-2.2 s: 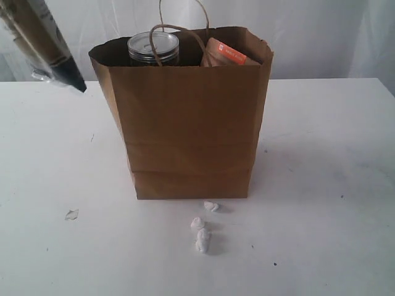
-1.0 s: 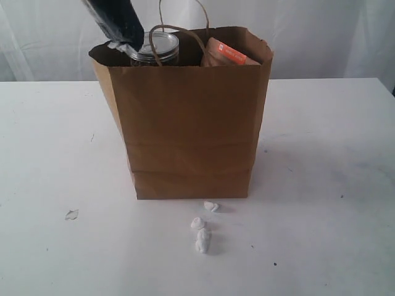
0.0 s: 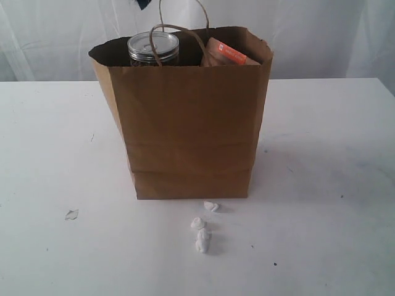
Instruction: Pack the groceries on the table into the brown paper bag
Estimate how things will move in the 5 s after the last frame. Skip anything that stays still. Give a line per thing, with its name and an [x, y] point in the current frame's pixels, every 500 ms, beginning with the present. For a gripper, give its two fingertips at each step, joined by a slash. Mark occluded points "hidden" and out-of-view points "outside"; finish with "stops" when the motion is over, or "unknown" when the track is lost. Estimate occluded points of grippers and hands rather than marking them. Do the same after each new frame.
spaghetti packet: [141, 0] [200, 0] [204, 0] [214, 1] [212, 21] [221, 41] [238, 57] stops

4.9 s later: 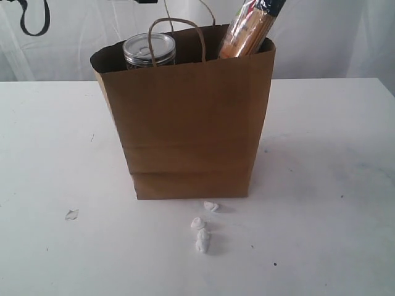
robot's left gripper: outside [47, 52]/[50, 52] outside outside outside outside outside outside outside stops

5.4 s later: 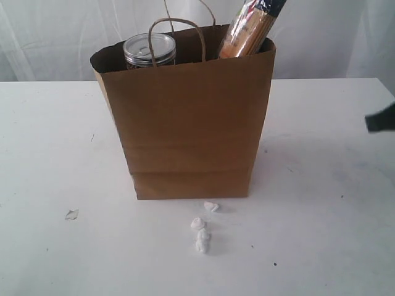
small white garlic clove: [203, 236] [203, 236] hidden [203, 236] [203, 236] [203, 236] [176, 244] [42, 225] hidden hidden hidden
robot's right gripper: outside [249, 202]/[249, 201] [187, 247]/[190, 245] [179, 250]/[199, 234] [195, 237]/[214, 227] [202, 238]/[204, 237] [181, 236]/[183, 236] [43, 217]/[46, 216] outside [182, 15]/[187, 14] [203, 21]/[215, 17]

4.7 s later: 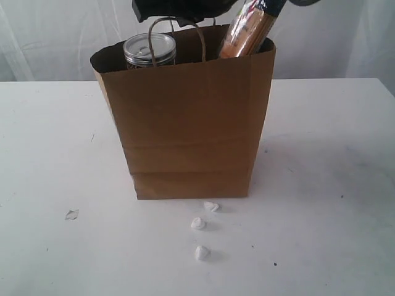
small white garlic clove: [211, 207] [211, 207] [211, 207] hidden hidden hidden hidden hidden [199, 211] [197, 215] hidden
small white garlic clove: [197, 224] [197, 224] [197, 224] hidden hidden [197, 224] [197, 224] [197, 224] [197, 224] [199, 225] [206, 229]
robot's right gripper: [180, 20]/[191, 16] [242, 4]/[245, 4] [228, 136]/[228, 136] [184, 230]/[193, 226] [206, 219]/[227, 213] [194, 207]/[212, 205] [202, 203]/[219, 199] [203, 198]/[205, 198] [194, 192]/[194, 192] [183, 203]/[202, 196] [189, 212]/[200, 209]

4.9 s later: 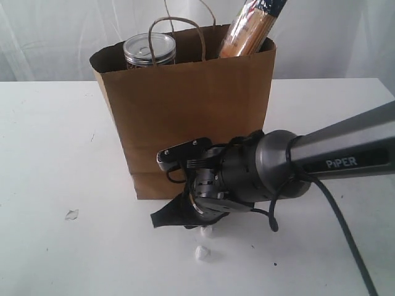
robot's right gripper: [187, 215]/[206, 208] [135, 181]/[139, 180] outside outside outside [162, 11]/[162, 11] [343, 29]/[343, 29] outside [320, 248]/[320, 248] [217, 257]/[222, 253] [176, 264]/[199, 247]

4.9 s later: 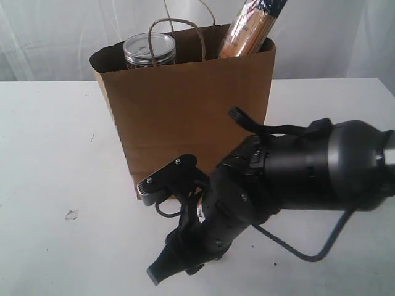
small white garlic clove: hidden hidden hidden [215, 239] hidden hidden [210, 254] hidden hidden hidden hidden
robot's right gripper: [178, 262]/[200, 243] [190, 256]/[206, 244] [199, 252]/[208, 246] [206, 232]/[212, 228] [207, 230]/[225, 223] [208, 239]/[221, 234] [206, 247]/[213, 246] [129, 196]/[138, 196] outside [181, 43]/[187, 44] [182, 57]/[197, 58]

